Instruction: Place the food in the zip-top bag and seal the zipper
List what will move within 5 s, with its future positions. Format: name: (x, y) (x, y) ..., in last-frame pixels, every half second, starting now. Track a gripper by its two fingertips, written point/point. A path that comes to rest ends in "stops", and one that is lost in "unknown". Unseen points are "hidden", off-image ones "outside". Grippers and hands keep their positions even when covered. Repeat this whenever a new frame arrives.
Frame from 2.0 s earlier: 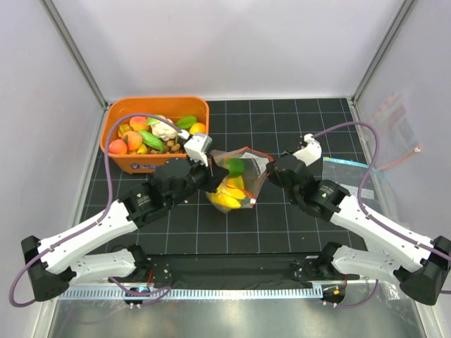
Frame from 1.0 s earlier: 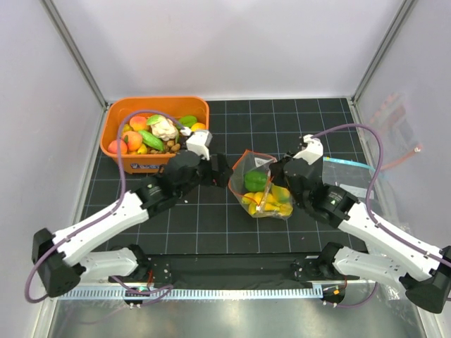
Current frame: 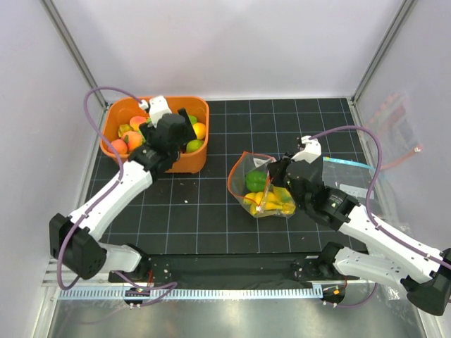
white cauliflower with green leaves: (163, 128) (165, 129) (165, 129) (164, 129) (164, 128) (164, 127) (162, 127) (168, 122) (191, 130) (224, 153) (253, 174)
robot's left gripper: (161, 136)/(186, 127) (138, 118)/(164, 114) (136, 126)/(160, 124) (135, 124)/(158, 122) (145, 111)/(167, 115) (163, 113)/(165, 113) (160, 117)/(160, 117) (162, 104)/(162, 104) (187, 107)/(187, 107) (231, 141)/(231, 141) (257, 164)/(257, 164)
robot's right gripper: (270, 165)/(271, 165) (268, 165)/(269, 165) (265, 166)/(265, 166) (263, 166)/(264, 166) (262, 167)/(262, 167) (261, 167)/(262, 167) (261, 167)/(262, 167) (261, 167)/(262, 168) (261, 167)/(262, 167) (262, 167)/(263, 167) (268, 169)/(269, 169)

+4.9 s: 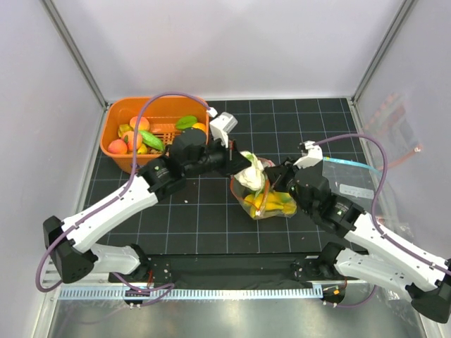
clear zip-top bag with orange zipper: (261, 190) (266, 189) (269, 193) (246, 195) (243, 196) (266, 185) (267, 188) (272, 189) (277, 190) (278, 190) (265, 181)
white cauliflower with green leaves: (251, 172) (260, 184) (261, 193) (248, 196) (244, 195) (256, 186) (256, 185) (260, 185) (264, 183) (262, 182) (260, 172)
robot's left gripper: (251, 163)/(251, 163) (268, 173)/(268, 173) (268, 185)/(268, 185) (254, 188)/(254, 188) (256, 186)/(256, 186) (252, 174)/(259, 182) (243, 167)/(259, 185) (222, 160)/(241, 166) (235, 175)/(248, 178) (249, 183)/(249, 183) (247, 172)/(247, 172)
robot's right gripper: (267, 169)/(268, 169) (273, 169)/(273, 169) (271, 171)/(272, 172) (247, 171)/(248, 171) (252, 175)/(252, 175) (263, 169)/(264, 170) (269, 169)/(270, 169) (280, 167)/(280, 167) (287, 167)/(288, 168) (287, 168)/(287, 169) (270, 164)/(271, 164)

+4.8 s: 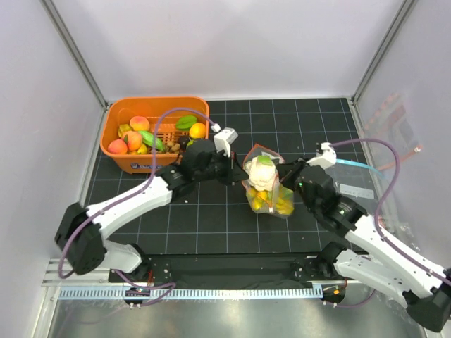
clear zip-top bag with orange zipper: (267, 182) (261, 179) (257, 183) (235, 189) (237, 187) (247, 190) (255, 189) (262, 187) (266, 186) stops
white cauliflower with green leaves: (261, 173) (259, 170) (257, 175) (241, 175) (242, 179) (246, 180) (255, 179) (263, 178) (268, 177) (267, 177) (271, 177)
robot's left gripper: (248, 175)/(248, 175) (239, 172)/(239, 172) (238, 173)/(238, 173) (244, 178)/(244, 178) (242, 176)/(242, 176) (239, 174)/(247, 179) (228, 165)/(244, 173) (235, 174)/(252, 183) (239, 201)/(252, 216) (251, 206)/(262, 220) (260, 196)/(261, 197)
robot's right gripper: (278, 166)/(279, 166) (276, 159)/(277, 159) (275, 166)/(276, 166) (245, 181)/(246, 181) (247, 181)/(247, 180) (251, 177)/(252, 176) (268, 172)/(269, 172) (280, 171)/(281, 172) (285, 168)/(286, 168) stops

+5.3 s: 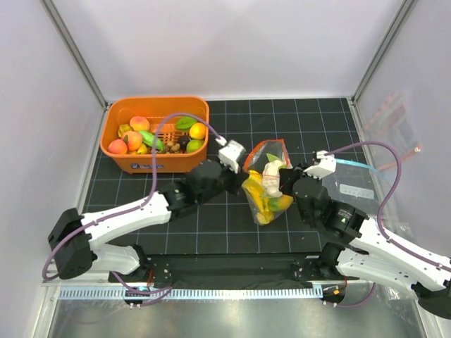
clear zip-top bag with orange zipper: (268, 182) (255, 185) (257, 191) (257, 191) (256, 190) (260, 190) (264, 189) (251, 185) (247, 184) (247, 187) (245, 187)
white cauliflower with green leaves: (273, 176) (263, 184) (266, 189) (266, 191) (264, 189) (268, 188) (269, 187) (255, 185) (252, 185) (252, 190) (249, 191)
robot's left gripper: (247, 173)/(247, 173) (242, 175)/(242, 176) (246, 188)/(246, 189) (240, 188)/(241, 188) (235, 185)/(236, 185) (237, 186)/(237, 186) (229, 177)/(229, 178) (220, 177)/(220, 178) (212, 180)/(213, 180) (224, 189)/(224, 190) (219, 185)/(220, 186)
robot's right gripper: (283, 169)/(284, 170) (278, 164)/(296, 168) (266, 157)/(286, 156) (275, 158)/(295, 158) (270, 163)/(285, 162) (299, 159)/(299, 159) (306, 160)/(323, 169) (303, 156)/(326, 165) (260, 166)/(284, 161) (252, 164)/(275, 154) (246, 159)/(251, 155)

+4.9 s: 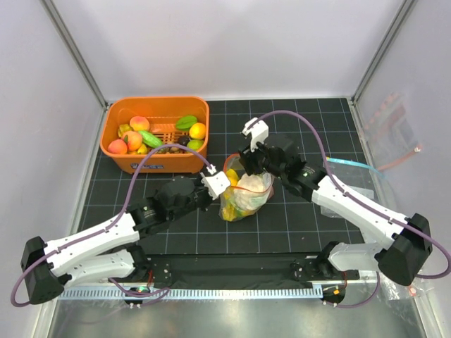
clear zip-top bag with orange zipper: (246, 187) (240, 188) (233, 195) (228, 197) (228, 196) (230, 199) (229, 201) (230, 199) (236, 198) stops
white cauliflower with green leaves: (250, 191) (242, 194) (234, 201) (232, 204) (235, 204) (236, 205) (232, 207) (235, 204) (240, 205) (239, 205) (236, 207)
robot's left gripper: (220, 185)/(221, 186) (212, 181)/(213, 182) (207, 178)/(208, 179) (205, 180)/(206, 180) (206, 180)/(207, 181) (208, 181)/(209, 182) (207, 183)/(208, 184) (199, 174)/(214, 190) (203, 175)/(217, 189) (209, 176)/(220, 188) (218, 182)/(219, 183)
robot's right gripper: (241, 160)/(252, 152) (259, 161)/(260, 161) (242, 189)/(242, 189) (228, 196)/(242, 177) (217, 190)/(233, 167) (208, 188)/(221, 162) (209, 187)/(213, 173) (217, 183)/(217, 182) (227, 179)/(227, 179) (227, 181)/(227, 181) (226, 183)/(226, 183)

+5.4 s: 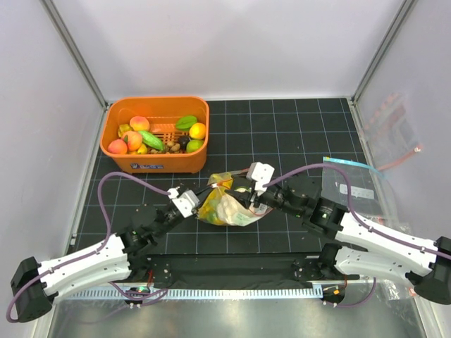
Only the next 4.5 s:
clear zip-top bag with orange zipper: (235, 199) (239, 203) (240, 205) (239, 205) (244, 206) (247, 206) (245, 209) (244, 210) (238, 208) (232, 203)
white cauliflower with green leaves: (235, 208) (239, 215) (240, 216) (237, 215) (241, 215) (246, 216) (244, 218) (242, 220) (234, 217) (229, 212)
robot's left gripper: (216, 184)/(216, 184) (223, 194)/(223, 194) (223, 194)/(223, 194) (216, 190)/(216, 190) (211, 183)/(216, 190) (219, 184)/(228, 200) (221, 186)/(229, 204) (228, 197)/(228, 197) (220, 191)/(220, 191) (207, 181)/(207, 181)
robot's right gripper: (225, 190)/(231, 176) (219, 197)/(223, 181) (220, 193)/(220, 191) (219, 190)/(220, 189) (222, 192)/(223, 190) (228, 189)/(229, 187) (227, 194)/(227, 192) (225, 197)/(225, 195) (222, 192)/(222, 190) (221, 185)/(221, 183)

